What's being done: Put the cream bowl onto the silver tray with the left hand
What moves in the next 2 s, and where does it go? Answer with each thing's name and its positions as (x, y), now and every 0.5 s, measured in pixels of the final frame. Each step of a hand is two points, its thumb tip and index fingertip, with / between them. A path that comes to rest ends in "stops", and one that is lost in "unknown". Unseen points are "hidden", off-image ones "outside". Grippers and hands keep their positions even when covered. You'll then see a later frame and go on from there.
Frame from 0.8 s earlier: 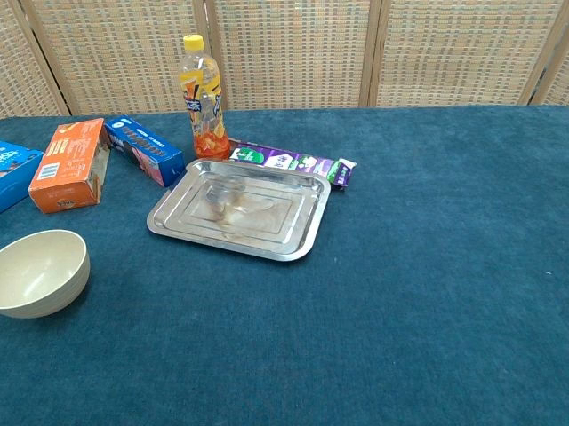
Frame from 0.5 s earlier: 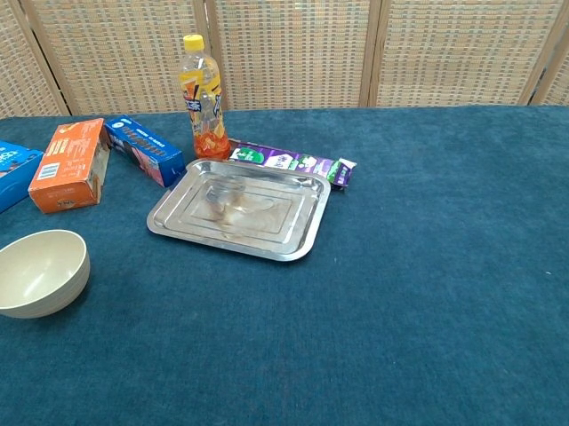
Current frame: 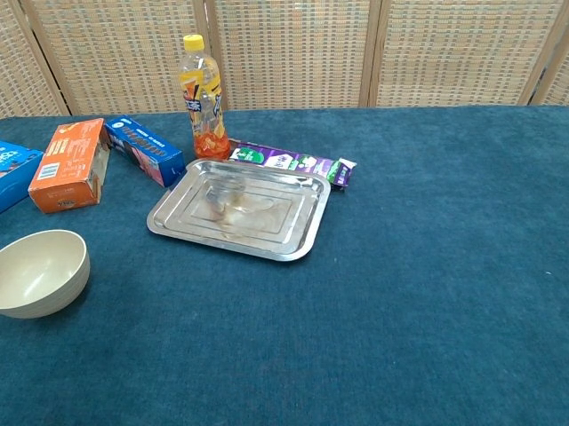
cream bowl: (39, 273) (41, 270) (65, 213) (182, 168) (222, 190)
five-fingered robot hand: outside (11, 312)/(20, 296) (33, 244)/(39, 229) (157, 186)/(164, 170) (201, 213)/(206, 192)

